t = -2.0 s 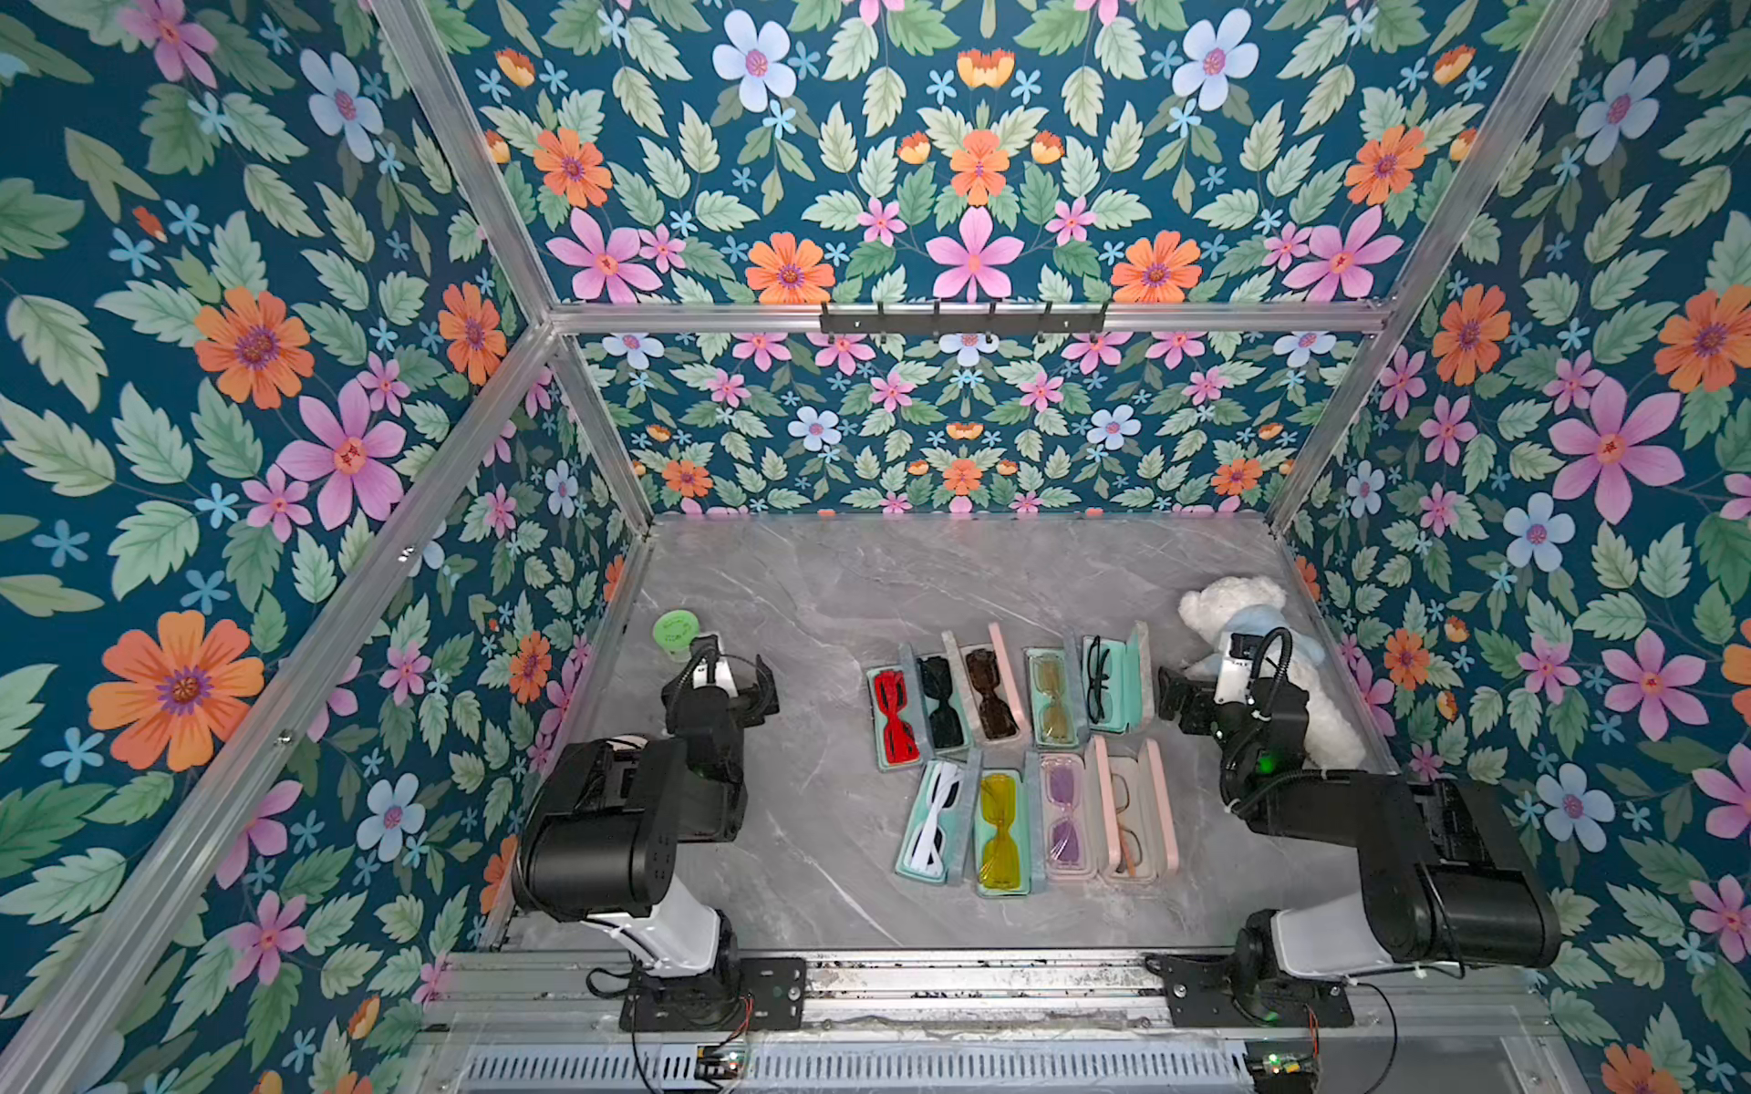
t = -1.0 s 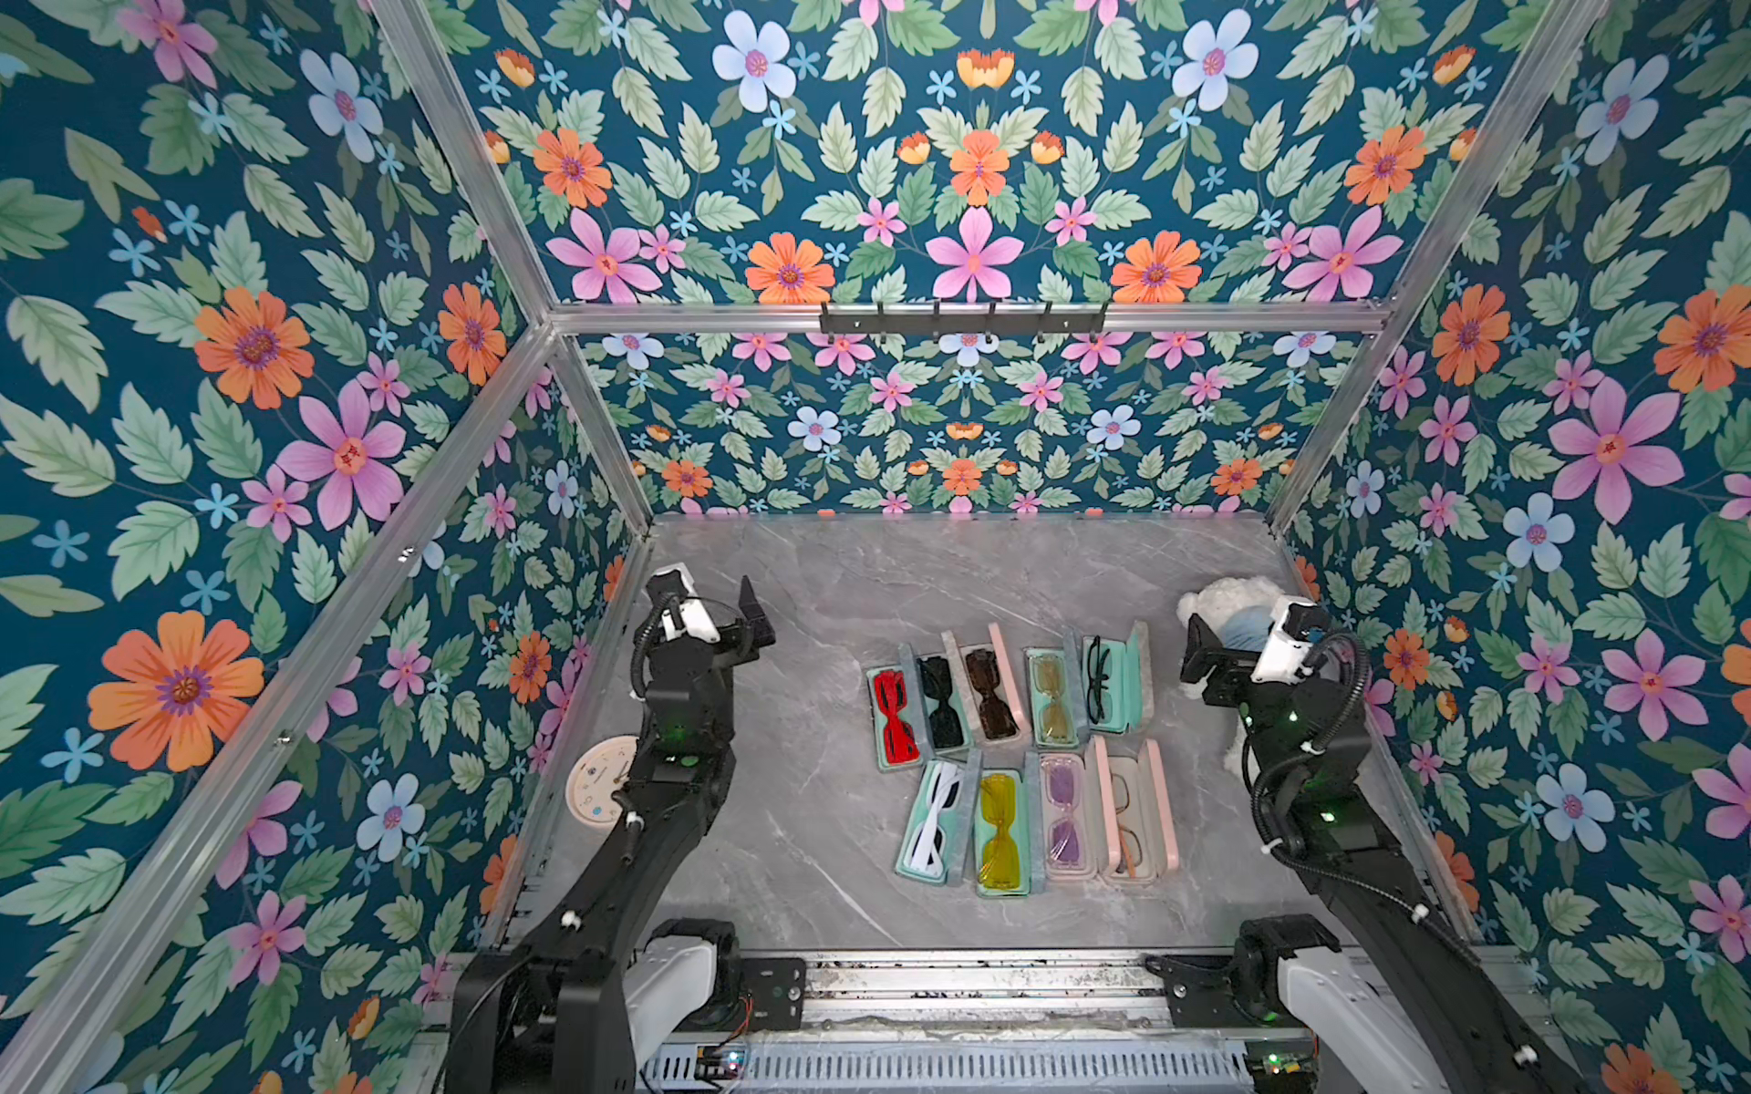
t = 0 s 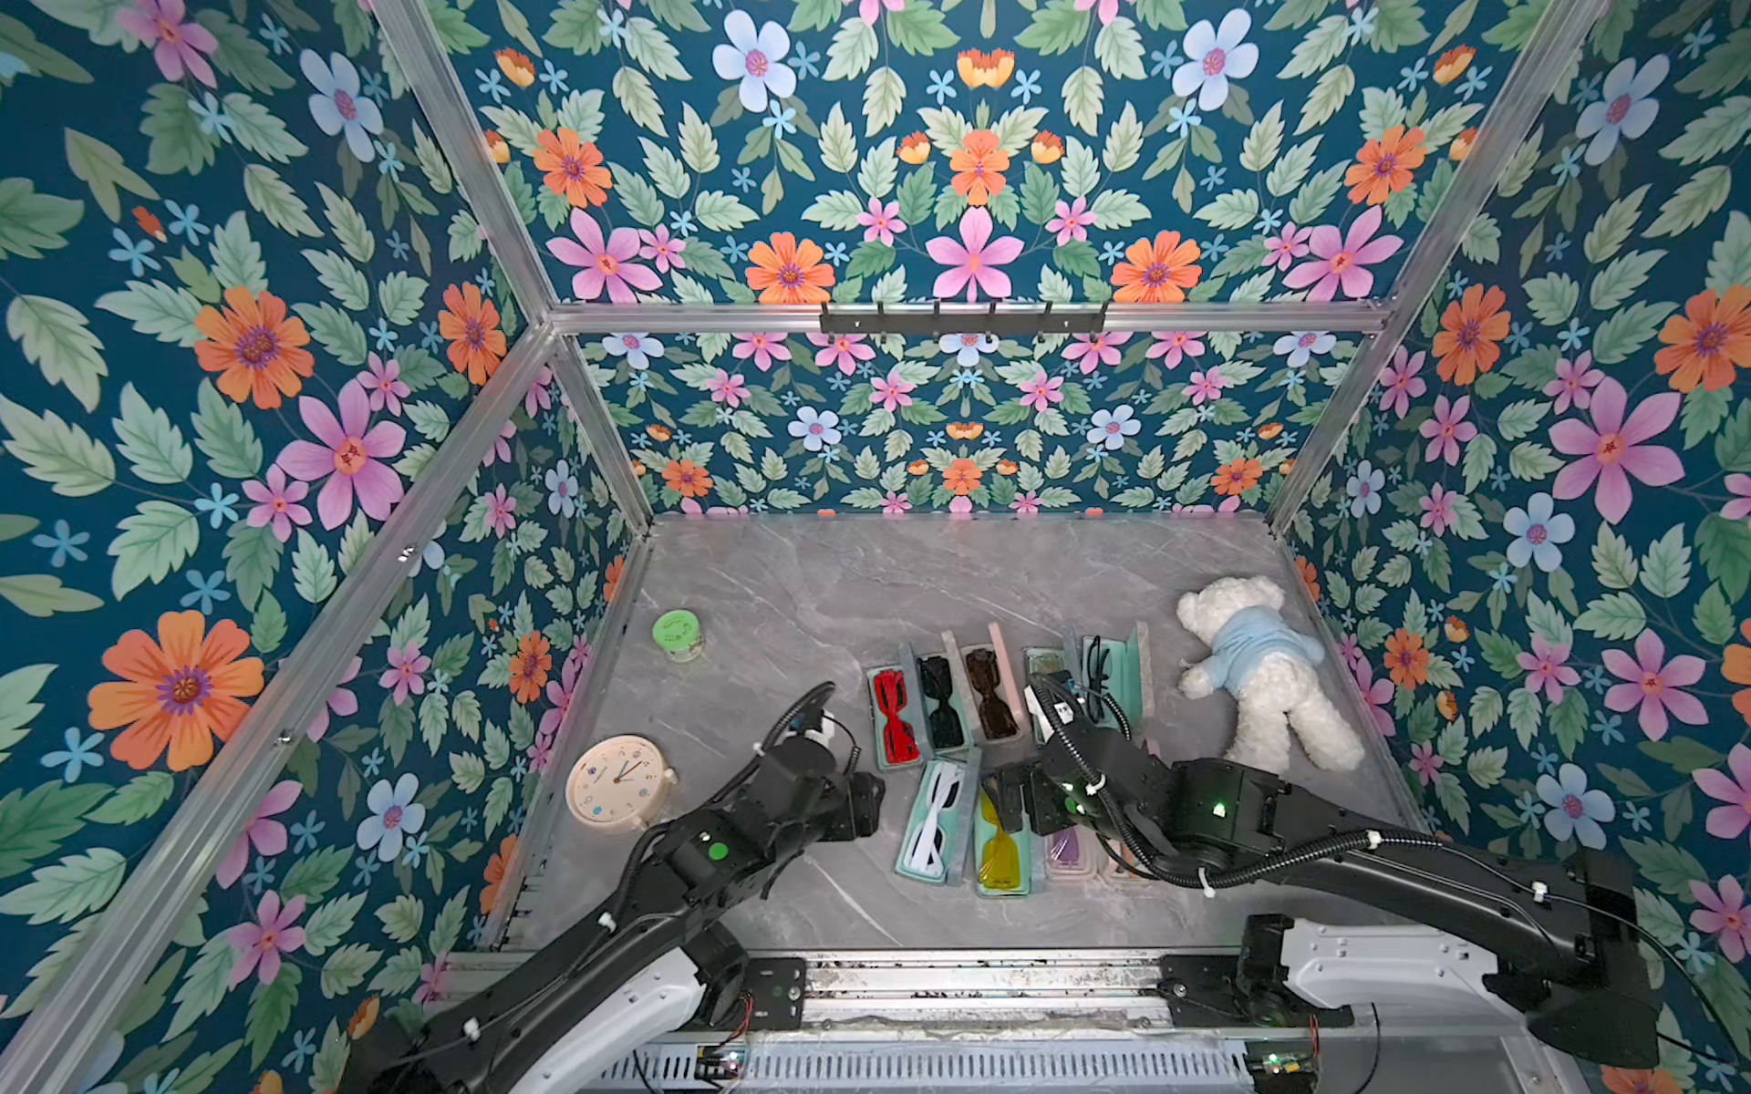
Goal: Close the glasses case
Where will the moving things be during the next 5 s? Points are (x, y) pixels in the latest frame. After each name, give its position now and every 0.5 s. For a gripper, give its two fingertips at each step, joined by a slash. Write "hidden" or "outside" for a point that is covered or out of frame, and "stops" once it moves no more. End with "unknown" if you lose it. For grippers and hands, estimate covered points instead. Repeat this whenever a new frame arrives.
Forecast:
grey case with white sunglasses: (938, 818) (938, 818) (938, 818) (938, 818) (935, 819) (920, 824) (910, 831) (909, 840) stops
robot's left gripper: (831, 792)/(884, 791) (872, 793)/(907, 795) (893, 792)/(915, 795) (906, 798)/(917, 799) (907, 807)/(913, 808) (895, 816)/(897, 816) (882, 832)/(883, 832) (878, 844)/(881, 844) stops
robot's right gripper: (983, 781)/(1051, 761) (969, 798)/(1027, 784) (975, 811)/(1023, 801) (973, 818)/(1013, 808) (965, 820)/(1000, 812) (956, 827)/(987, 819) (948, 833)/(979, 826) (941, 833)/(971, 825) (938, 836)/(969, 828) (936, 847)/(955, 842) (935, 850)/(949, 847)

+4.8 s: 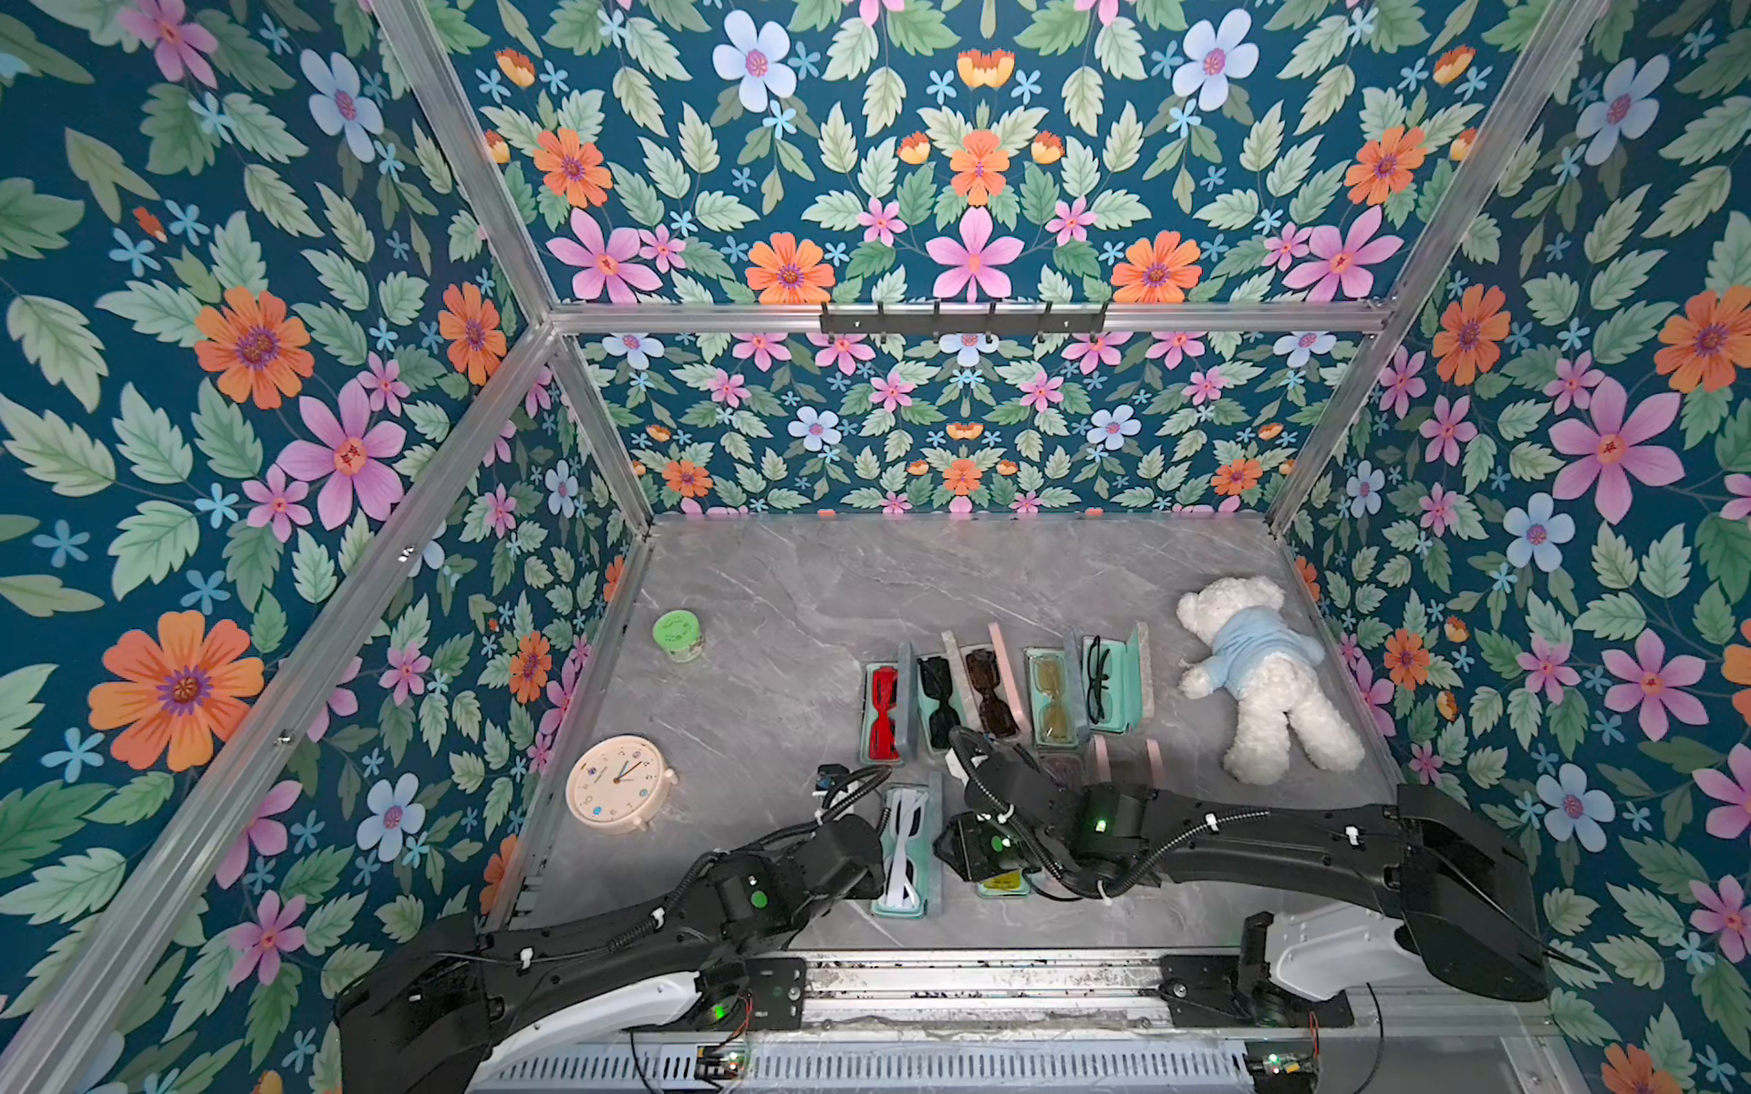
robot's right gripper: (935, 849)/(951, 845) (931, 850)/(944, 847) (927, 849)/(937, 847) (920, 850)/(929, 848) (917, 850)/(925, 848) (915, 850)/(923, 848) (911, 851)/(920, 849) (909, 851)/(917, 849) (907, 851)/(916, 849) (903, 852)/(911, 850) (911, 863)/(919, 861)

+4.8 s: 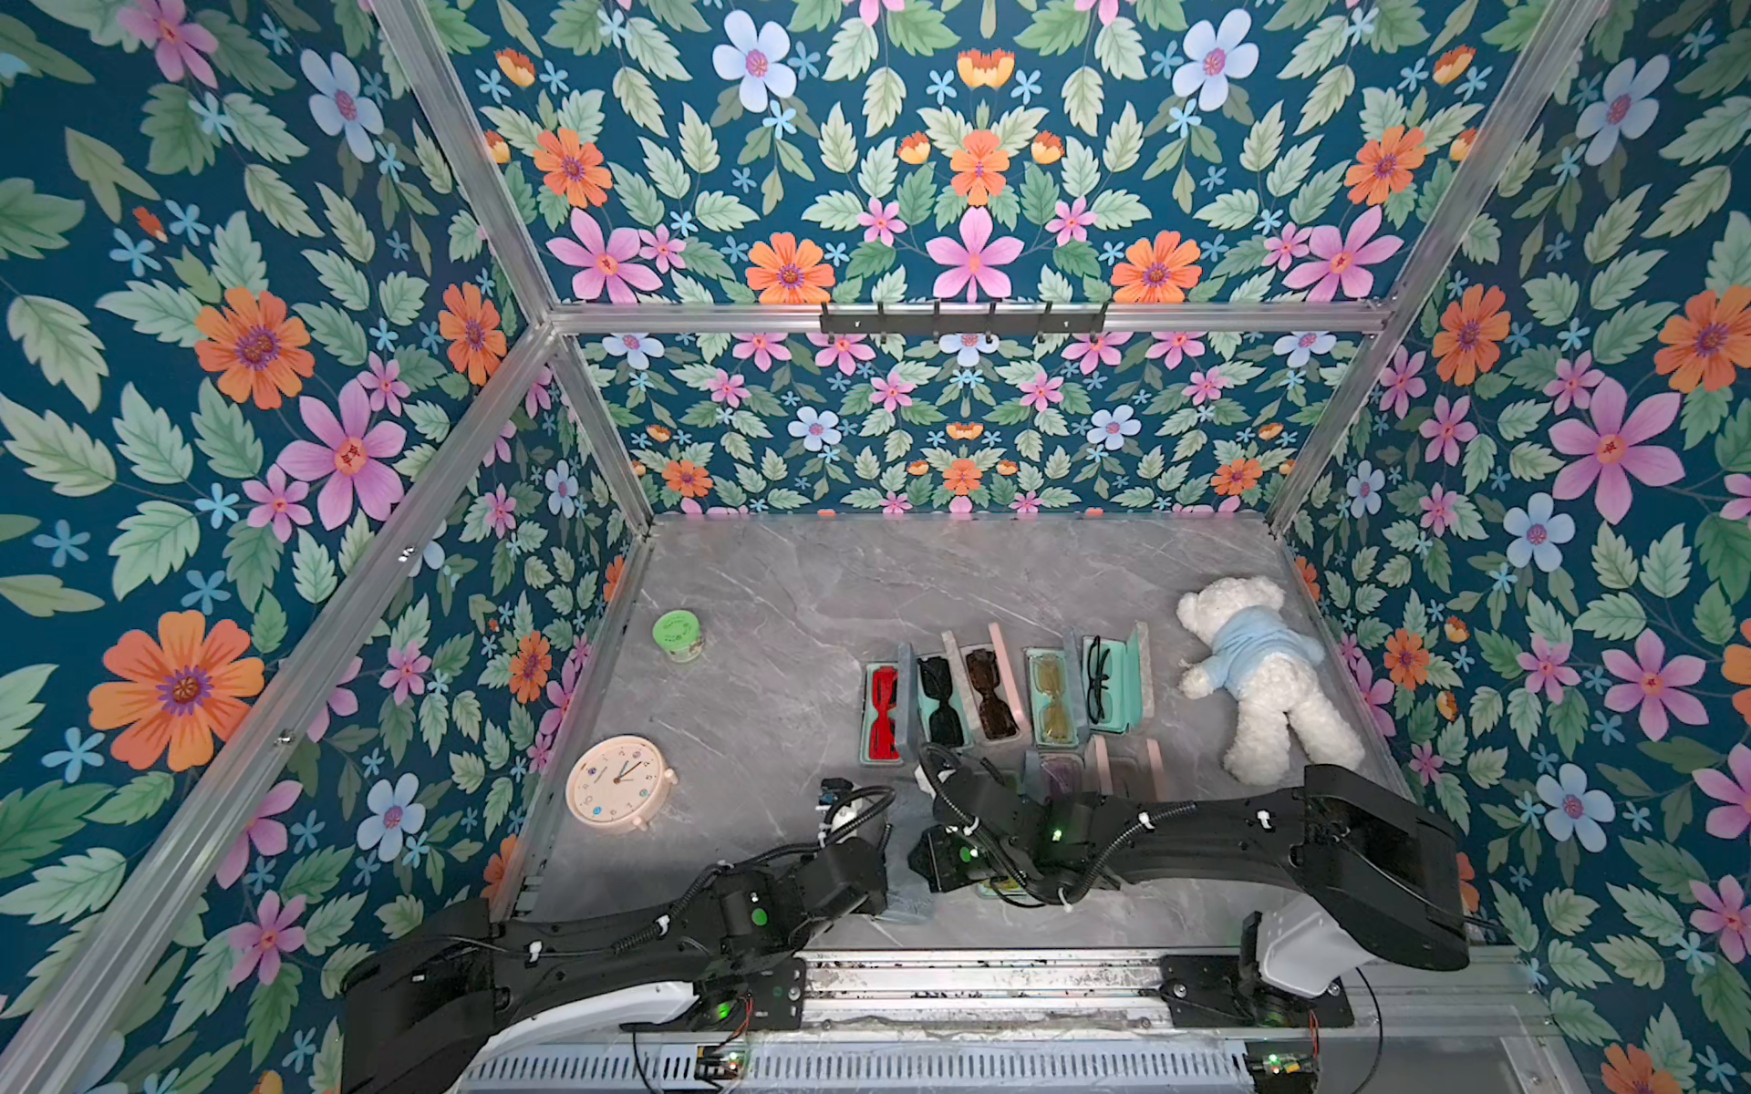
robot's right gripper: (911, 862)/(919, 859) (911, 862)/(922, 859) (920, 847)/(951, 841) (935, 837)/(980, 829) (942, 841)/(987, 833) (926, 844)/(972, 836) (892, 841)/(942, 834) (876, 832)/(927, 828) stops

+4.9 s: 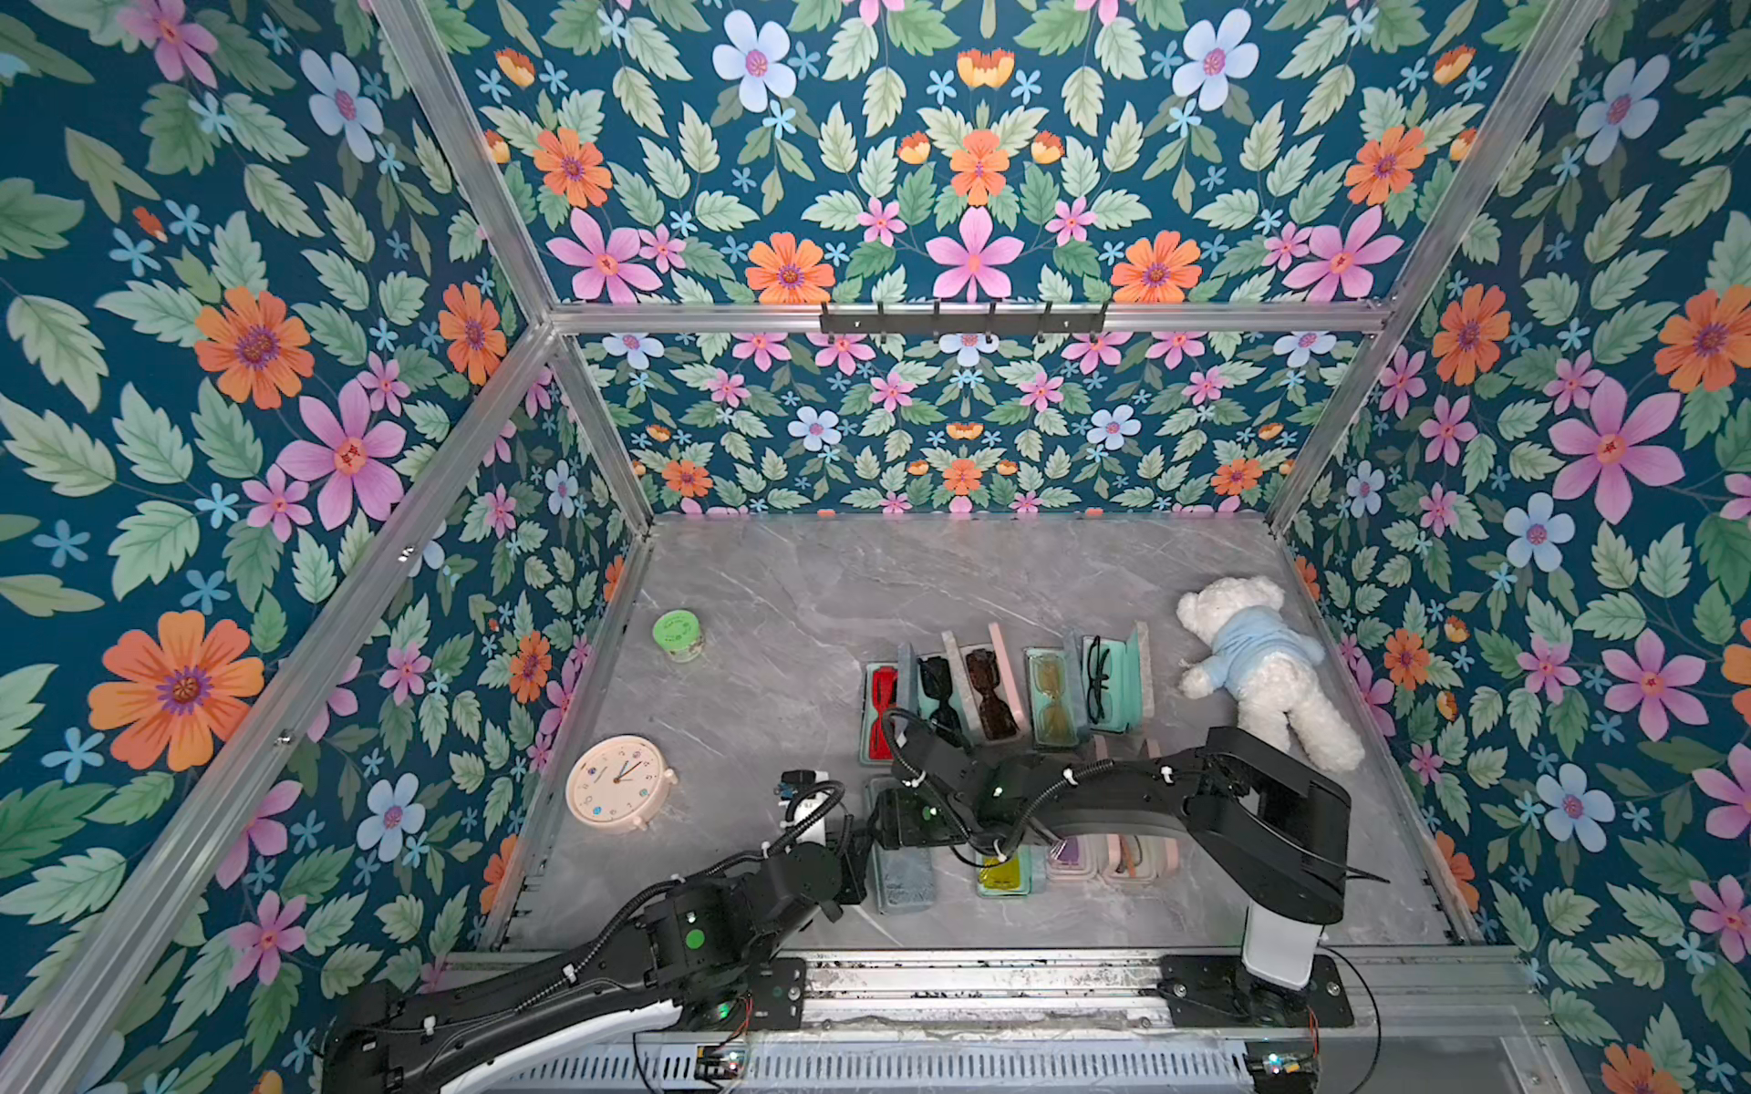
robot's left gripper: (863, 835)/(872, 835) (850, 834)/(864, 833) (834, 833)/(865, 830) (822, 820)/(859, 816) (823, 818)/(864, 814) (856, 818)/(898, 816) (891, 817)/(934, 818) (908, 818)/(948, 819) (934, 822)/(969, 825) (960, 821)/(986, 824) (961, 823)/(980, 825)
robot's right gripper: (874, 825)/(917, 822) (867, 823)/(914, 821) (864, 827)/(918, 825) (878, 814)/(932, 810) (939, 816)/(992, 809) (987, 828)/(1041, 819) (1006, 842)/(1060, 833) (1010, 858)/(1063, 848) (1018, 848)/(1071, 845) stops

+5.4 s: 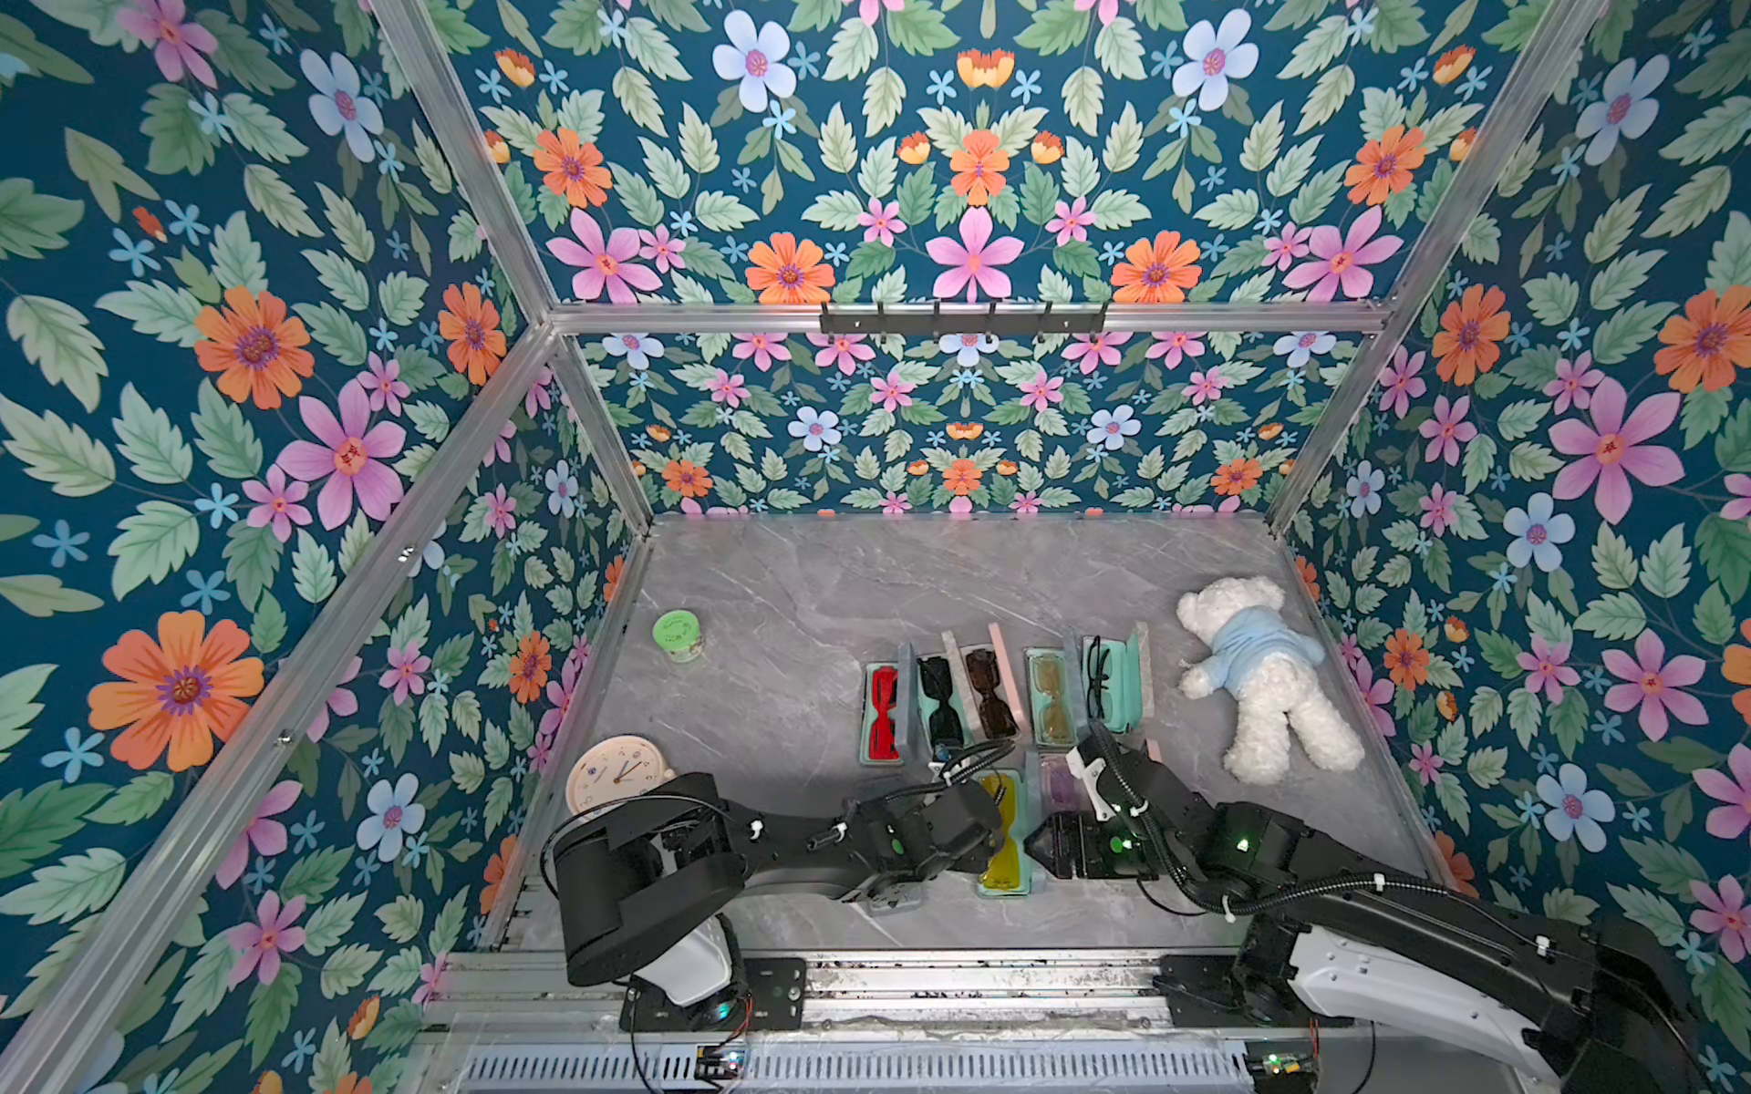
grey case with white sunglasses: (889, 845) (884, 845) (878, 845) (861, 845) stops
grey case with yellow sunglasses: (1004, 829) (999, 831) (993, 834) (979, 836) stops
robot's left gripper: (964, 826)/(977, 828) (969, 826)/(974, 827) (962, 830)/(963, 830) (947, 833)/(948, 833) (940, 834)/(942, 834) (939, 835)/(940, 835) (938, 835)/(939, 835) (938, 836)/(939, 836) (938, 836)/(939, 836) (935, 835)/(937, 835) (934, 822)/(952, 822)
robot's right gripper: (1025, 848)/(1071, 849) (1024, 841)/(1064, 843) (1017, 838)/(1055, 841) (1009, 837)/(1043, 839) (998, 833)/(1028, 834) (987, 832)/(1015, 833) (981, 832)/(1006, 833) (974, 832)/(996, 833) (970, 830)/(988, 831) stops

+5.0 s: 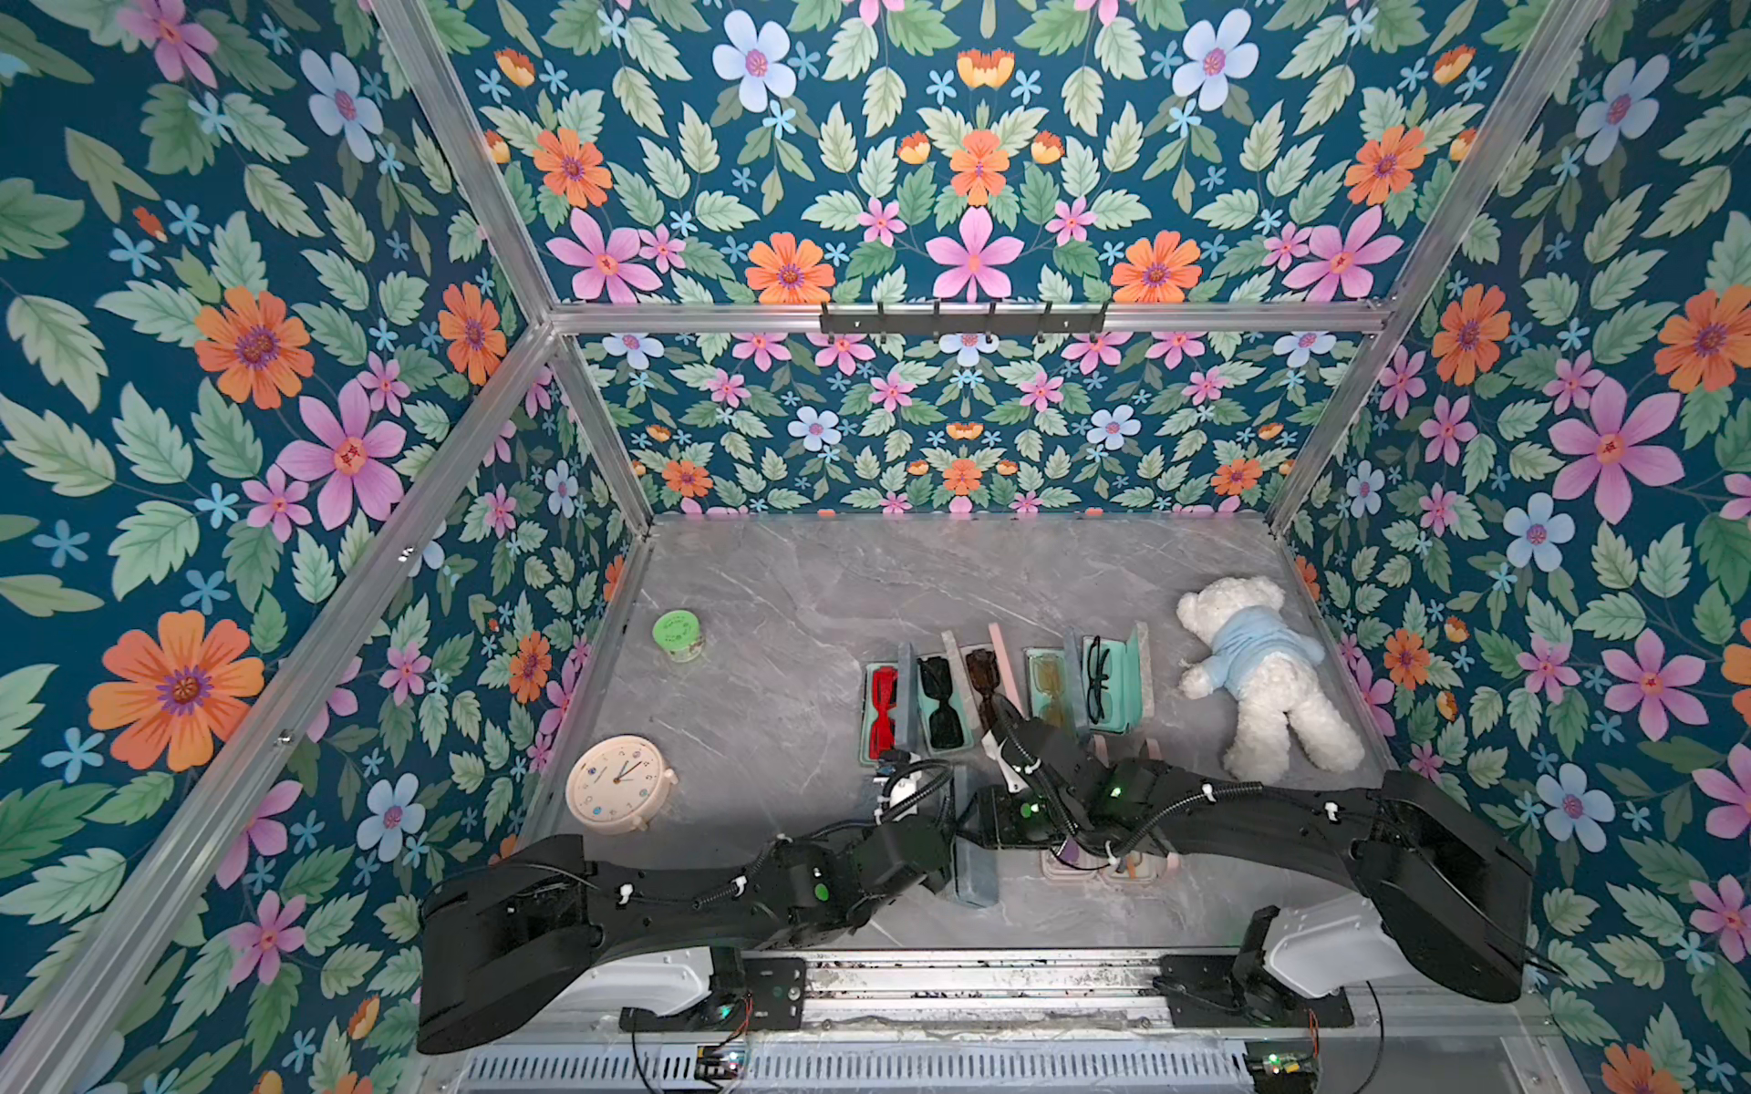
grey case with yellow sunglasses: (971, 837) (961, 838) (949, 840) (949, 840) (941, 839) (928, 837) (916, 837) stops
robot's left gripper: (934, 822)/(953, 822) (921, 807)/(950, 806) (908, 796)/(946, 793) (906, 775)/(951, 775) (889, 777)/(936, 780) (874, 787)/(920, 790) (871, 786)/(924, 790) (853, 740)/(906, 733) (852, 721)/(893, 711) (852, 728)/(877, 723) (855, 723)/(872, 720)
robot's right gripper: (957, 829)/(985, 830) (952, 829)/(982, 830) (950, 820)/(982, 822) (973, 808)/(1013, 810) (984, 851)/(1021, 853) (931, 845)/(952, 846) (920, 832)/(951, 833) (986, 804)/(1024, 805) (987, 783)/(1027, 781) (959, 762)/(998, 762) (936, 748)/(971, 749)

